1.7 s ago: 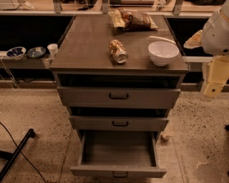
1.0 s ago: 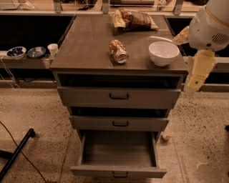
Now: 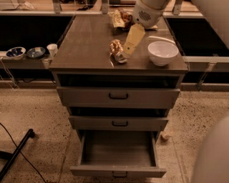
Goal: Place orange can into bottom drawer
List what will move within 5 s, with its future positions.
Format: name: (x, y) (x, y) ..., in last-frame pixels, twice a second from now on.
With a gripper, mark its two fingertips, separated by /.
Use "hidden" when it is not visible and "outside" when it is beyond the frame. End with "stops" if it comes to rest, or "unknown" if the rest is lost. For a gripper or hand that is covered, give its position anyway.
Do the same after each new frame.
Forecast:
orange soda can: (118, 51) (118, 51) (118, 52) (118, 52) (118, 52) (114, 50) (114, 50) (118, 50) (118, 60) (116, 73) (115, 85)
robot gripper: (123, 58)/(126, 30) (110, 55)/(133, 33) (106, 56)/(133, 38) (107, 58)/(129, 43) (107, 60)/(125, 49) (104, 57)/(117, 47) (105, 57)/(114, 45) (110, 59)/(115, 45) (111, 69)/(116, 55) (109, 83)/(113, 68) (108, 95)/(112, 81)

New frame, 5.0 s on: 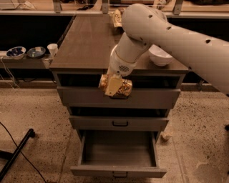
orange soda can: (115, 85) (118, 95) (123, 108) (127, 123) (126, 138) (123, 135) (121, 137) (122, 141) (121, 143) (117, 147) (113, 149)
robot gripper: (108, 95)/(112, 81) (112, 105)/(115, 90) (119, 119)/(119, 103) (123, 134)/(122, 118) (122, 147)/(121, 132) (118, 143)/(117, 128) (114, 144)/(115, 129) (117, 148)/(116, 133) (116, 149)/(116, 135) (112, 153)/(110, 140) (109, 155)/(107, 144)

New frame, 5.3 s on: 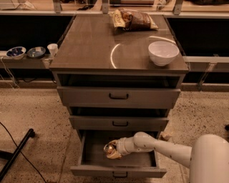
orange soda can: (112, 151) (107, 150) (104, 149) (102, 150) (100, 150) (100, 149) stops
robot gripper: (107, 157)/(105, 146) (102, 155)/(100, 145) (99, 155)/(97, 145) (97, 155)/(96, 146) (95, 155)/(94, 146) (95, 155)/(94, 145) stops

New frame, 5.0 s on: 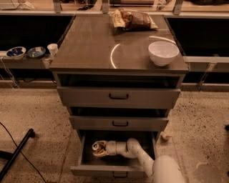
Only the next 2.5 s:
robot gripper: (93, 154)/(94, 144) (93, 153)/(94, 143) (93, 152)/(94, 142) (95, 161)/(99, 135) (97, 163)/(102, 134) (99, 163)/(104, 134)

